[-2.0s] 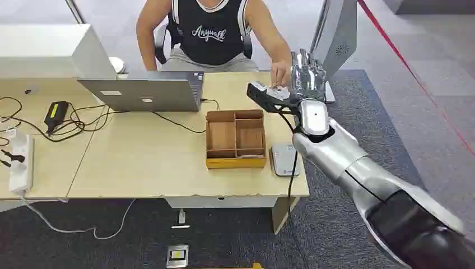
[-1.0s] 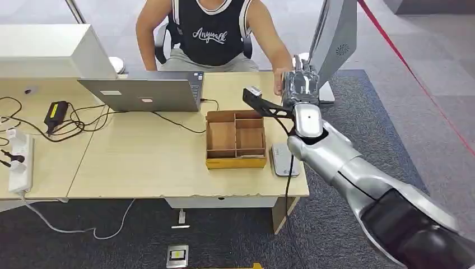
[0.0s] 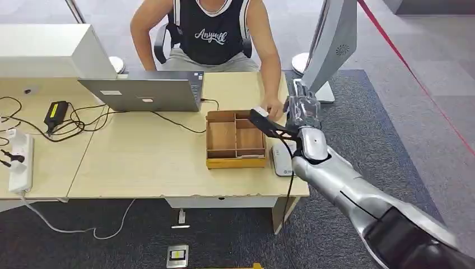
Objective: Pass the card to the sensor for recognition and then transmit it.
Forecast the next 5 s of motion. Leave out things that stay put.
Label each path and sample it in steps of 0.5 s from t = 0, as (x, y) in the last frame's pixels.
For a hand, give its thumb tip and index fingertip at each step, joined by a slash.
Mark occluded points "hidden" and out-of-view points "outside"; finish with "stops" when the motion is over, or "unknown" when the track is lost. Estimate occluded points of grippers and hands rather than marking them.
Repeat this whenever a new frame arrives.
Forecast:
white ID card: hidden hidden hidden hidden hidden hidden hidden (300, 106) (286, 90) (280, 87) hidden
robot hand: (286, 104)/(295, 80) (295, 124)/(307, 102) (295, 137)/(309, 117) (292, 146)/(304, 127) (291, 149)/(303, 130) (292, 150)/(304, 131) (294, 142)/(307, 122) (300, 110)/(312, 86) (288, 87)/(298, 63) (282, 83)/(292, 59) (267, 81)/(277, 54)
human hand: (265, 116)/(270, 120) (264, 117)/(269, 119) (263, 117)/(269, 119) (263, 117)/(269, 119) (263, 117)/(269, 119) (265, 119)/(270, 121) (264, 120)/(270, 122) (258, 92)/(259, 99) (259, 75)/(262, 84) (262, 85)/(268, 92) (255, 92)/(262, 97)

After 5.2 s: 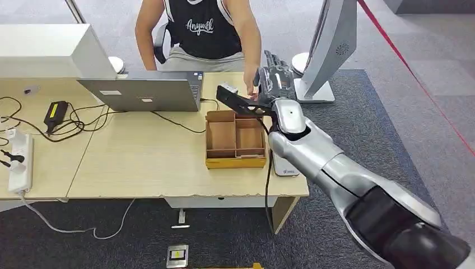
robot hand: (257, 79)/(266, 51) (256, 77)/(266, 54) (255, 90)/(265, 57) (251, 108)/(260, 66) (236, 141)/(237, 97) (235, 159)/(234, 111) (236, 166)/(235, 121) (238, 172)/(237, 129) (239, 170)/(238, 128) (236, 168)/(233, 127) (237, 166)/(234, 129)
human hand: (250, 93)/(257, 97) (246, 92)/(253, 96) (266, 83)/(274, 87) (279, 77)/(288, 83) (263, 87)/(274, 97) (272, 103)/(284, 111) stops

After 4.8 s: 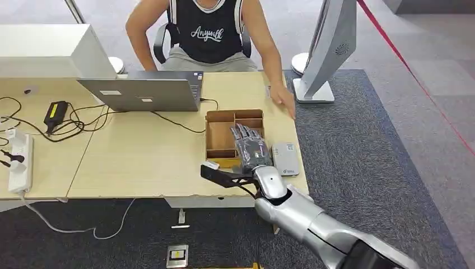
robot hand: (235, 168)/(232, 128) (240, 164)/(237, 130) (246, 162)/(243, 131) (248, 159)/(246, 132) (245, 158)/(245, 132) (242, 156)/(245, 132) (239, 150)/(243, 127) (236, 137)/(241, 115) (232, 120)/(237, 97) (232, 110)/(236, 85) (234, 73)/(240, 44)
human hand: (274, 101)/(284, 111) (274, 101)/(284, 111) (274, 101)/(284, 111) (274, 101)/(284, 111) (274, 101)/(284, 111) (274, 101)/(284, 111) (274, 101)/(284, 111) (273, 101)/(284, 111) (274, 94)/(289, 103) (239, 84)/(255, 95) (229, 82)/(246, 86)

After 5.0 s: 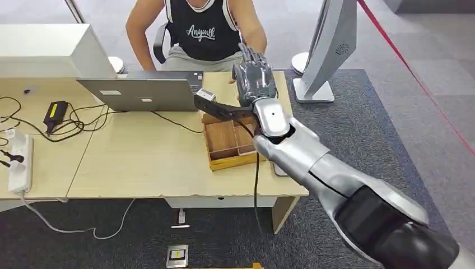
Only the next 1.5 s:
robot hand: (234, 73)/(240, 44) (248, 65)/(255, 38) (252, 70)/(260, 47) (238, 94)/(255, 53)
human hand: (229, 82)/(246, 86) (239, 78)/(255, 80) (243, 82)/(258, 83) (216, 46)/(214, 52)

